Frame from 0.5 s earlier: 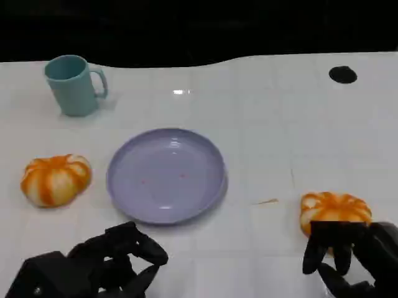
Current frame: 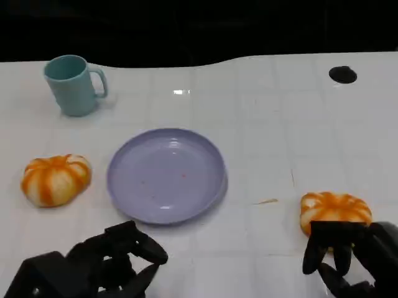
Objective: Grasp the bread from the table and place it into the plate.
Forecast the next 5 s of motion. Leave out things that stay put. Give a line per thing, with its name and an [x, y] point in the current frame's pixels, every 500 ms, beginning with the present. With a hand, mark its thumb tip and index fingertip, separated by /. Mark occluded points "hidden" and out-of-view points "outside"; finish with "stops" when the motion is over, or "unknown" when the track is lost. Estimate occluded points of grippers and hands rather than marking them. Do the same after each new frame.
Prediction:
orange-striped bread roll: [336, 222] [336, 222] [336, 222] [336, 222] [336, 222] [336, 222] [336, 222] [335, 216] [331, 202] [320, 187] [303, 171]
right robot hand: [320, 265]/[307, 272] [316, 264]/[299, 264] [312, 263]/[292, 257] [322, 262]/[295, 223] [335, 264]/[304, 192] [344, 267]/[309, 194] [341, 260]/[309, 198] [333, 247]/[307, 195] [321, 227]/[304, 185] [306, 210]/[294, 175] [289, 197]/[278, 164]

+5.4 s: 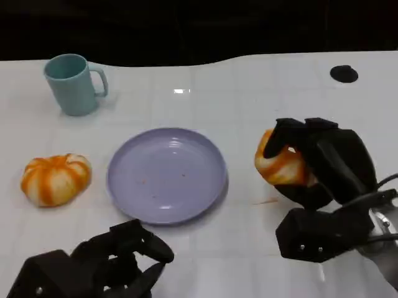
orange-striped bread roll: [289, 159] [243, 151] [204, 150] [183, 160] [176, 171] [171, 178] stops
left robot hand: [163, 264]/[171, 259] [165, 268]/[174, 263] [167, 270]/[176, 265] [168, 271]/[176, 266] [167, 272]/[176, 267] [166, 273]/[175, 268] [165, 269]/[174, 265] [167, 269]/[176, 264] [167, 269]/[176, 264] [166, 268]/[175, 263] [164, 267]/[173, 262]
right robot hand: [276, 186]/[266, 156] [234, 180]/[220, 150] [197, 178]/[180, 148] [176, 181]/[158, 146] [167, 185]/[149, 135] [167, 191]/[148, 129] [196, 215]/[169, 141] [233, 237]/[206, 170] [276, 237]/[256, 214] [311, 251]/[293, 252] [319, 256]/[304, 262]

